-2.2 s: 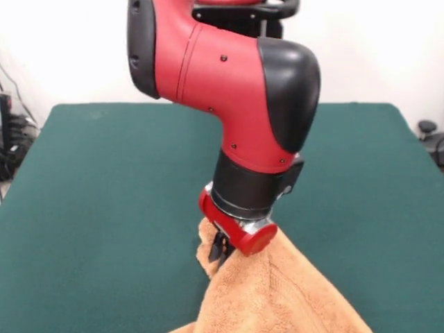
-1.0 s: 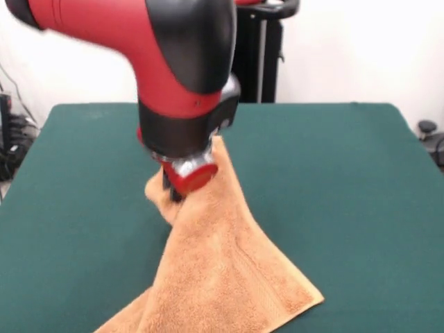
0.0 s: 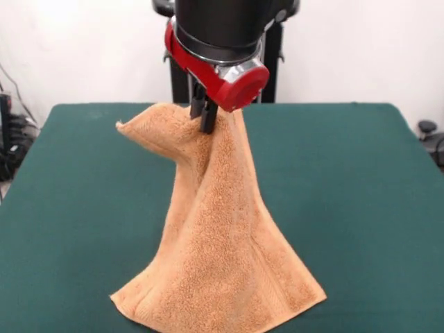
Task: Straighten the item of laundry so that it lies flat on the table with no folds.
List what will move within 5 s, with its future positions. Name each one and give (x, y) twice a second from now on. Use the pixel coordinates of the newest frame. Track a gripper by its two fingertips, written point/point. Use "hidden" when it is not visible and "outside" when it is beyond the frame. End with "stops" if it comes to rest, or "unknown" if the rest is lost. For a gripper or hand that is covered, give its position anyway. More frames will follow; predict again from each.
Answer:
orange towel: (214, 234) (213, 260) (209, 266) (213, 259) (235, 242) (224, 251) (219, 256) (217, 257) (216, 258) (214, 260) (210, 263)
gripper: (199, 128)/(199, 128) (184, 180)/(183, 180) (170, 190)/(170, 190) (201, 171)/(201, 171) (250, 146)/(250, 146) (221, 156)/(221, 156) (197, 164)/(196, 164) (196, 174)/(179, 157) (195, 177)/(176, 159) (168, 217)/(150, 196) (126, 299)/(111, 275)

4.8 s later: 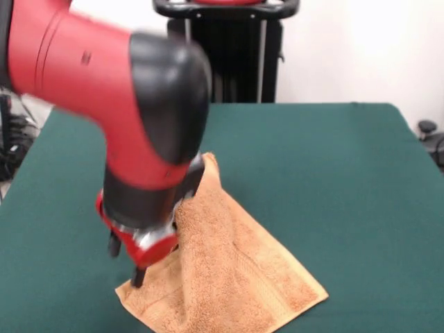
orange towel: (212, 261) (207, 265) (206, 266) (206, 266) (201, 269) (181, 277) (155, 289) (146, 292) (141, 296) (142, 295) (148, 291)
gripper: (130, 280)/(115, 257) (119, 316)/(104, 291) (118, 322)/(102, 296) (117, 323)/(101, 298) outside/(85, 310) outside outside outside outside outside (68, 302)/(68, 302)

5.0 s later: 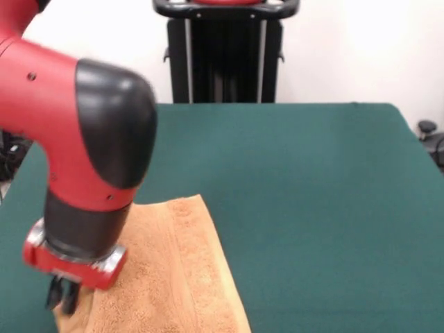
orange towel: (148, 291) (166, 280) (171, 276) (171, 273) (160, 254) (139, 214) (135, 194) (139, 193) (135, 185) (118, 159) (108, 151)
gripper: (53, 321)/(53, 321) (103, 255)/(103, 255) (114, 235)/(114, 235) (118, 233)/(118, 233) (100, 222)/(100, 222) (70, 142)/(70, 142) (97, 80)/(97, 80) (130, 87)/(130, 87) (120, 87)/(120, 87) (65, 63)/(65, 63) (43, 41)/(43, 41)

